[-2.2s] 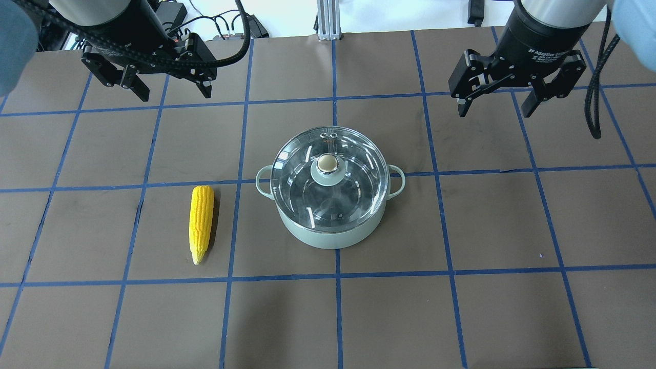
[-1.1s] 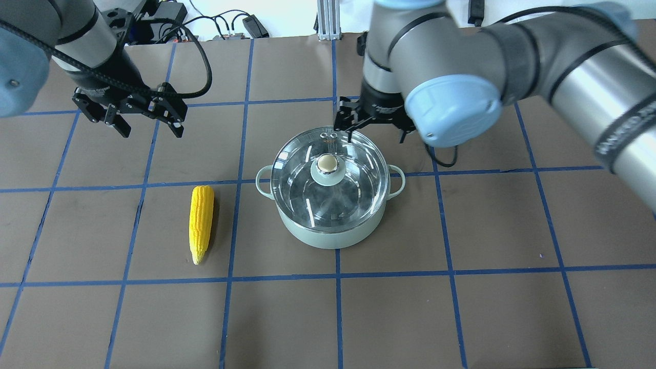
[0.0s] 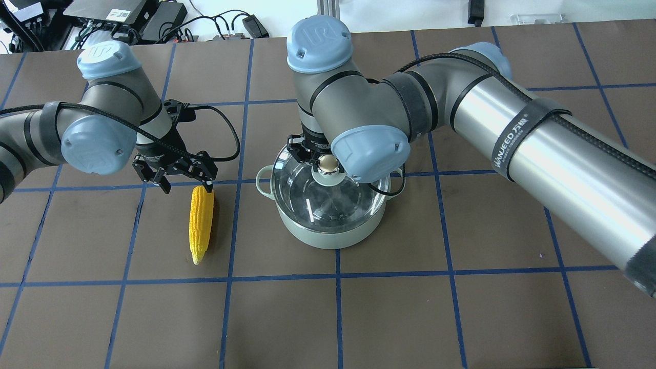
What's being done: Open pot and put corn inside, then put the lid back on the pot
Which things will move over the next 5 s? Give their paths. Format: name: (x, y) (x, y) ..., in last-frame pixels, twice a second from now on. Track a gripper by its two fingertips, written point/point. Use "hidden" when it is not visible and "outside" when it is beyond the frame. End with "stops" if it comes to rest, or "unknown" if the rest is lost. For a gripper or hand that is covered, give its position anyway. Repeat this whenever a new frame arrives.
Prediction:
glass pot lid: (330, 179) (333, 175) (393, 156) (440, 152) (451, 153) (457, 154) stops
yellow corn cob: (202, 223) (202, 223) (202, 223) (201, 224) (199, 195) (196, 161) (252, 143) (292, 140) (312, 144) (322, 154) (321, 168)
robot's left gripper: (171, 191)/(209, 190) (180, 192)/(216, 192) (187, 200)/(221, 200) (195, 204)/(218, 203) (189, 192)/(206, 192) (187, 142)/(202, 138) (246, 118)/(261, 115) (290, 115)/(305, 113) (308, 121)/(323, 120) (317, 131)/(331, 131) (317, 146)/(331, 146)
robot's right gripper: (319, 169)/(345, 170) (320, 162)/(344, 163) (375, 139)/(403, 140) (433, 133)/(464, 134) (444, 135)/(475, 135) stops

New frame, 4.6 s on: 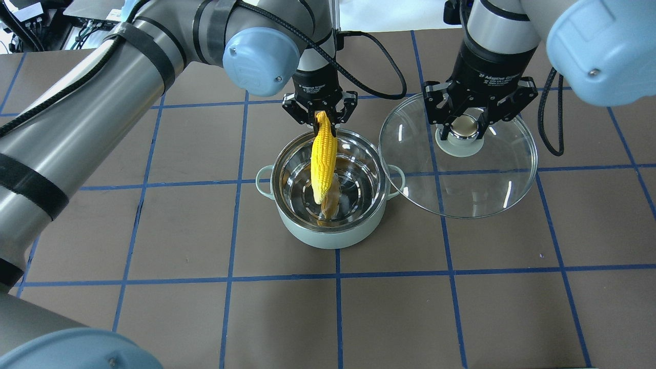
glass pot lid: (458, 155) (458, 155) (458, 155) (458, 154) (444, 150) (409, 142) (342, 156) (334, 167) (332, 176) stops
yellow corn cob: (324, 157) (320, 170) (326, 176) (324, 183) stops
robot's left gripper: (319, 134)/(333, 134) (316, 147)/(329, 148) (310, 142)/(335, 142) (302, 133)/(343, 132) (270, 112)/(312, 113) (201, 86)/(246, 87) (154, 75)/(203, 78) stops
robot's right gripper: (445, 137)/(476, 136) (445, 136)/(476, 135) (445, 136)/(476, 135) (445, 136)/(476, 135) (445, 135)/(476, 134) (404, 126)/(433, 125) (331, 140)/(355, 140) (321, 153)/(345, 152) (321, 165)/(345, 164) stops

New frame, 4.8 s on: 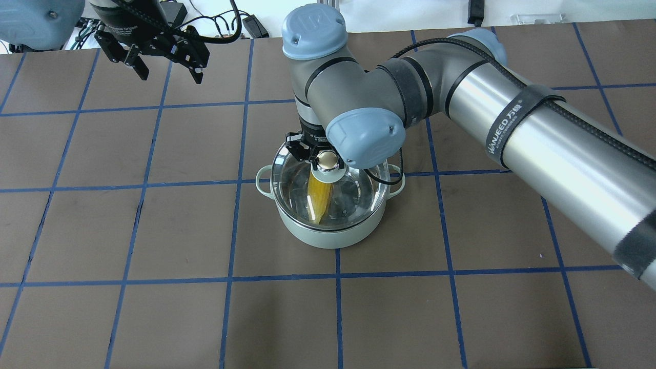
robot's right gripper: (320, 167)/(343, 166) (319, 168)/(342, 167) (319, 169)/(342, 168) (319, 170)/(342, 168) (320, 170)/(343, 168) (314, 168)/(356, 163) (330, 148)/(379, 141) (425, 122)/(484, 113) (452, 124)/(511, 116) (453, 127)/(511, 116) (451, 130)/(509, 119)

